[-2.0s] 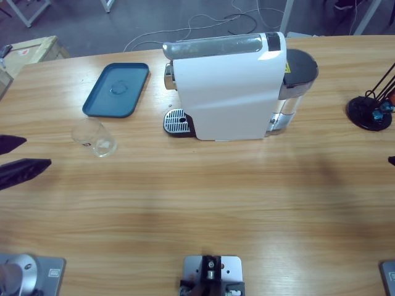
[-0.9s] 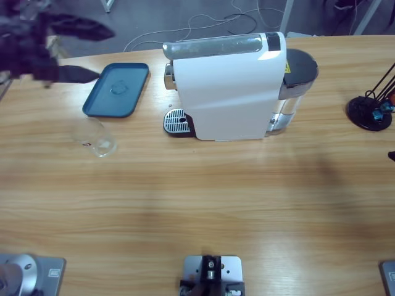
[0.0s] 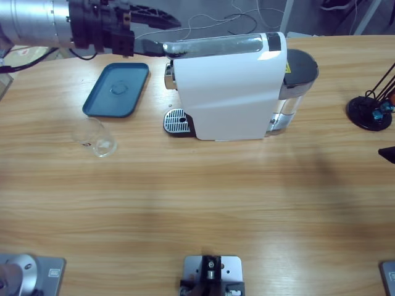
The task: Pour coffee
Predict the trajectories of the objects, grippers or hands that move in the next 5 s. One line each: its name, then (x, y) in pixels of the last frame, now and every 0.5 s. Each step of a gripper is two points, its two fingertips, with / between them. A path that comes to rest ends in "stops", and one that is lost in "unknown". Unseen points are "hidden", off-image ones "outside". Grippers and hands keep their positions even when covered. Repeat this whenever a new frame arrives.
silver coffee machine lever: (213, 46) (214, 39) (236, 26) (259, 14) stops
purple coffee capsule: hidden hidden hidden hidden hidden hidden hidden hidden hidden (169, 1) (175, 12)
left gripper: (181, 25)/(174, 51) (177, 27)/(173, 31) (126, 50)/(142, 64) (75, 72)/(110, 97) (73, 71)/(111, 95) (72, 67)/(110, 91) (73, 68)/(111, 91) (74, 70)/(112, 93) (64, 71)/(101, 95) (53, 82)/(88, 108) (53, 86)/(88, 113)
right gripper: (378, 151)/(394, 128) (375, 150)/(394, 126) outside outside outside outside outside outside outside (175, 15)/(173, 7) (180, 25)/(178, 16)

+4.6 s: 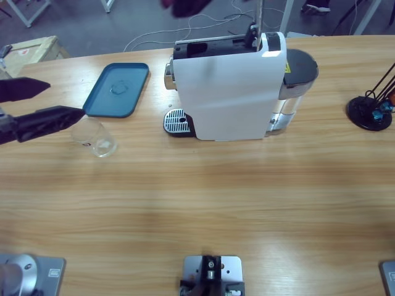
silver coffee machine lever: (259, 14) (259, 14) (259, 14) (259, 14) (259, 14) (259, 14) (259, 14) (256, 14) (241, 22) (226, 30) (211, 38)
purple coffee capsule: (169, 1) (177, 14) (186, 27) (189, 39) (189, 41) hidden hidden hidden hidden hidden hidden
left gripper: (51, 85)/(86, 112) (53, 87)/(89, 113) (56, 88)/(91, 114) (58, 91)/(93, 117) (59, 91)/(94, 117) (59, 91)/(94, 117) (57, 90)/(92, 116) (56, 90)/(91, 115) (56, 92)/(90, 117) (55, 93)/(89, 119) (54, 95)/(89, 120)
right gripper: (175, 15)/(173, 7) (181, 27)/(180, 19) (188, 38)/(187, 30) (191, 50)/(189, 41) (184, 57)/(187, 39) (173, 64)/(181, 32) outside outside outside outside (181, 38)/(180, 30)

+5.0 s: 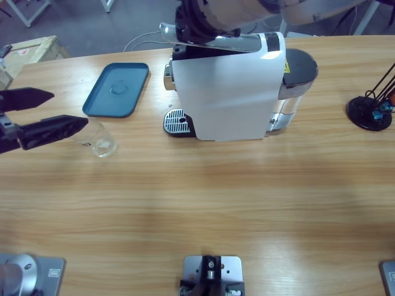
clear glass cup: (94, 138) (94, 138) (94, 138) (94, 138) (94, 138) (94, 138) (94, 138) (98, 140) (102, 142) (133, 117) (162, 107)
silver coffee machine lever: (211, 38) (211, 40) (211, 42) (212, 47) stops
left gripper: (54, 95)/(89, 120) (55, 97)/(89, 123) (56, 100)/(90, 125) (57, 101)/(90, 126) (48, 100)/(83, 120) (42, 139)/(70, 141) (79, 136)/(99, 141) (88, 132)/(109, 146) (97, 127)/(118, 152) (135, 98)/(147, 131) (165, 92)/(173, 119)
right gripper: (181, 38)/(180, 30) (184, 41)/(183, 32) (187, 44)/(186, 35) (193, 52)/(191, 43) (194, 48)/(193, 39) (327, 96)/(372, 68) (360, 137)/(394, 111) outside outside outside outside

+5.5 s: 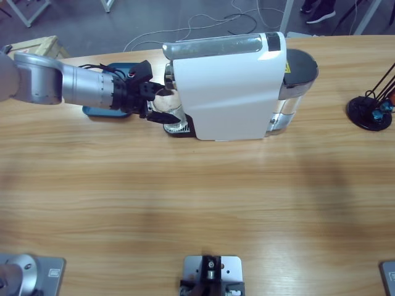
left gripper: (173, 93)/(181, 121) (156, 83)/(165, 114) (103, 96)/(120, 126) (80, 110)/(101, 137) (85, 112)/(108, 137) (86, 110)/(109, 135) (86, 110)/(110, 135) (86, 109)/(110, 133) (87, 108)/(111, 132) stops
right gripper: outside outside outside outside (272, 20)/(273, 15) (270, 29)/(271, 25) (272, 36)/(273, 31) (272, 37)/(273, 33) outside (255, 21)/(256, 17) (261, 33)/(262, 29)

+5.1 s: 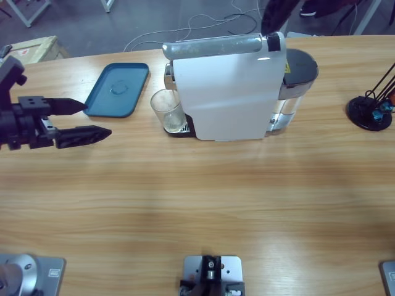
left gripper: (88, 107)/(112, 131) (94, 109)/(117, 135) (103, 107)/(126, 132) (120, 97)/(143, 122) (118, 102)/(138, 129) (113, 101)/(134, 128) (112, 100)/(133, 127) (112, 100)/(133, 127) (110, 83)/(130, 114) (115, 72)/(132, 105) (148, 83)/(159, 113)
right gripper: (262, 36)/(264, 31) (267, 44)/(268, 39) (328, 125)/(334, 120) (335, 160)/(375, 134) (336, 162)/(376, 135) (339, 158)/(379, 133) (338, 157)/(378, 131) (339, 156)/(378, 130) (338, 160)/(378, 134) (335, 164)/(374, 138) (320, 172)/(358, 145)

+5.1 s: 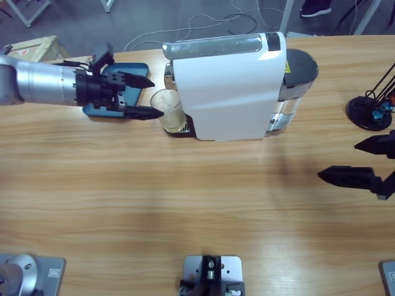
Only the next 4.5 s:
clear glass cup: (169, 111) (169, 111) (169, 111) (167, 110) (136, 87) (112, 72) (107, 70) (109, 74) stops
left gripper: (155, 85)/(164, 114) (162, 89)/(172, 117) (167, 93)/(177, 119) (167, 95)/(177, 118) (131, 77)/(148, 92) (106, 63)/(125, 72) (102, 62)/(120, 67) (104, 65)/(121, 72) (76, 77)/(98, 82) (40, 92)/(68, 92)
right gripper: (317, 174)/(354, 147) (314, 173)/(351, 146) (313, 172)/(349, 145) (313, 173)/(349, 146) (312, 173)/(348, 146) (308, 172)/(345, 146) (304, 172)/(340, 146) (304, 172)/(340, 146) (322, 168)/(359, 140) (344, 163)/(383, 133)

